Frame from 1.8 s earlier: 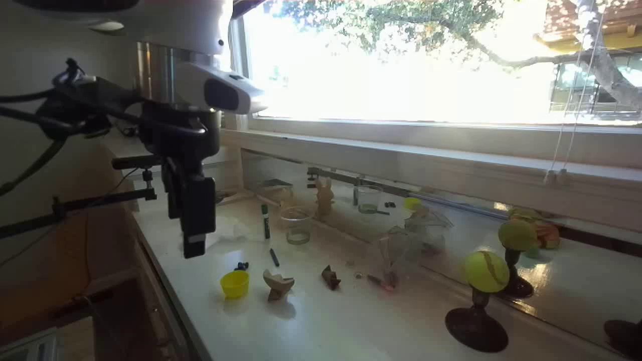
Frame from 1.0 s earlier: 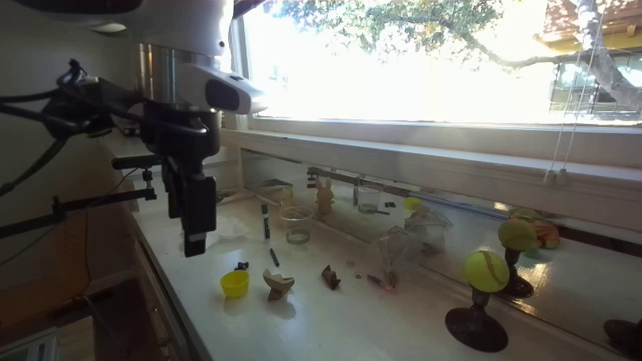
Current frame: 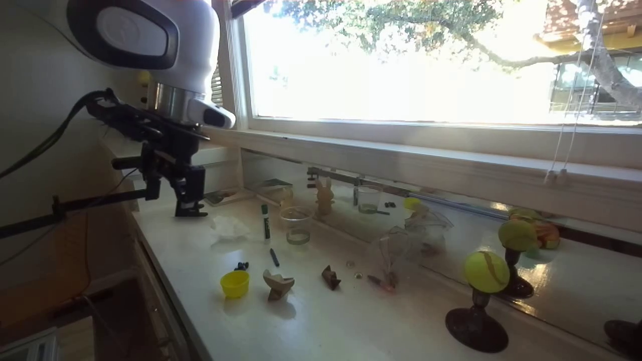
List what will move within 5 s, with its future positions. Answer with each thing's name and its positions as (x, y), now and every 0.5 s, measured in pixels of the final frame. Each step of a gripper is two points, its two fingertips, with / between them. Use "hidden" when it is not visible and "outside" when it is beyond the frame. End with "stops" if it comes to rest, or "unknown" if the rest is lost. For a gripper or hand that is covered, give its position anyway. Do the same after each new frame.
gripper: (181, 219)/(154, 200) (181, 220)/(155, 202) (174, 228)/(145, 212) (190, 229)/(165, 216) (200, 227)/(181, 214) (206, 226)/(188, 213) (211, 230)/(196, 216) (217, 231)/(206, 216) (220, 237)/(211, 222) stops

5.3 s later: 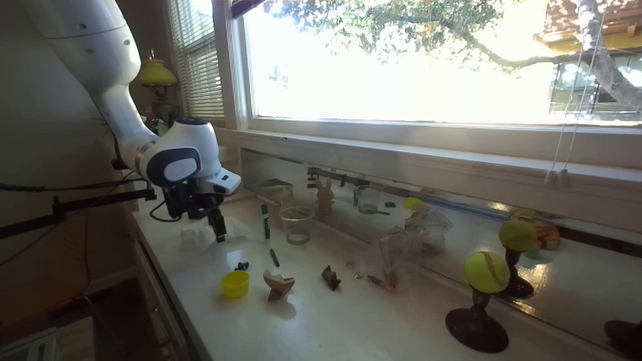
white paper towel: (214, 234) (216, 235) (217, 233) (218, 232) (220, 233) (221, 234) (223, 234) (222, 230) (223, 225) (226, 224) (226, 233)
gripper: (220, 240)/(213, 224) (222, 240)/(219, 233) (238, 242)/(238, 242) (218, 232)/(217, 232) (215, 222)/(215, 222) (224, 231)/(224, 231) (225, 238)/(225, 238) (224, 231)/(224, 231) (228, 216)/(228, 216) (228, 209)/(228, 210) (224, 226)/(224, 226)

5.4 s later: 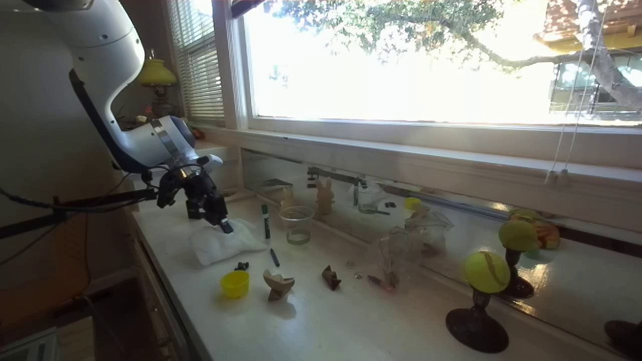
gripper: (230, 232)/(230, 232) (233, 237)/(233, 237) (230, 240)/(228, 241) (224, 232)/(219, 235) (217, 213)/(212, 213) (224, 210)/(226, 203) (228, 226)/(236, 210) (217, 241)/(232, 223) (215, 245)/(234, 227) (216, 256)/(230, 243) (219, 256)/(222, 253)

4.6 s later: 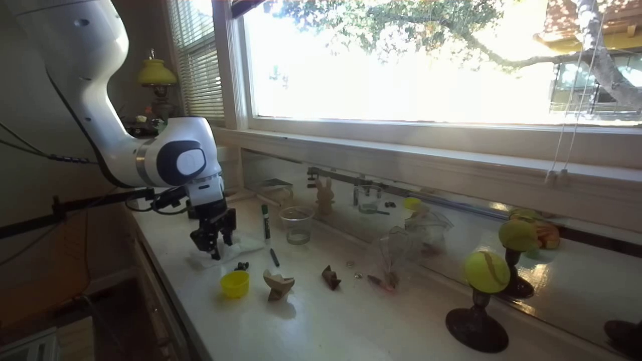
white paper towel: (224, 249) (220, 250) (217, 250) (213, 250) (210, 249) stops
gripper: (216, 258)/(229, 246) (219, 255)/(220, 253) (218, 253)/(218, 253) (217, 254)/(217, 254) (216, 249)/(213, 246) (214, 228)/(204, 222) (213, 227)/(207, 216) (199, 244)/(206, 227) (191, 254)/(209, 231) (193, 250)/(211, 225) (190, 264)/(205, 238)

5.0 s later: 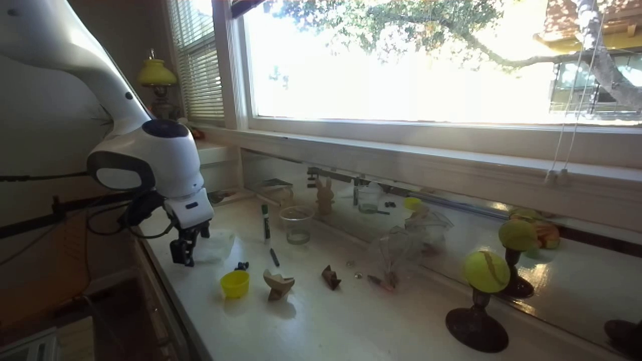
gripper: (190, 264)/(205, 238) (195, 265)/(207, 238) (194, 266)/(206, 238) (190, 264)/(199, 237) (190, 263)/(197, 235) (193, 261)/(199, 233) (194, 263)/(198, 243) (196, 259)/(197, 253) (196, 253)/(196, 253) (195, 255)/(195, 255) (202, 255)/(202, 255)

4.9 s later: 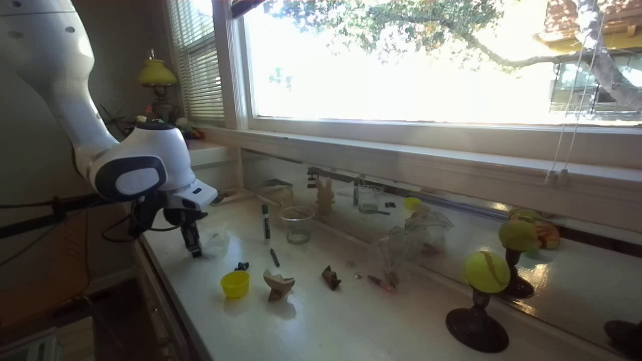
gripper: (197, 255)/(197, 254) (221, 255)/(221, 255) (199, 214)/(195, 213) (177, 164)/(174, 167) (181, 164)/(179, 166) (181, 192)/(193, 190) (179, 211)/(198, 202) (183, 220)/(200, 209) (177, 224)/(199, 214) (176, 243)/(200, 231) (182, 255)/(206, 238)

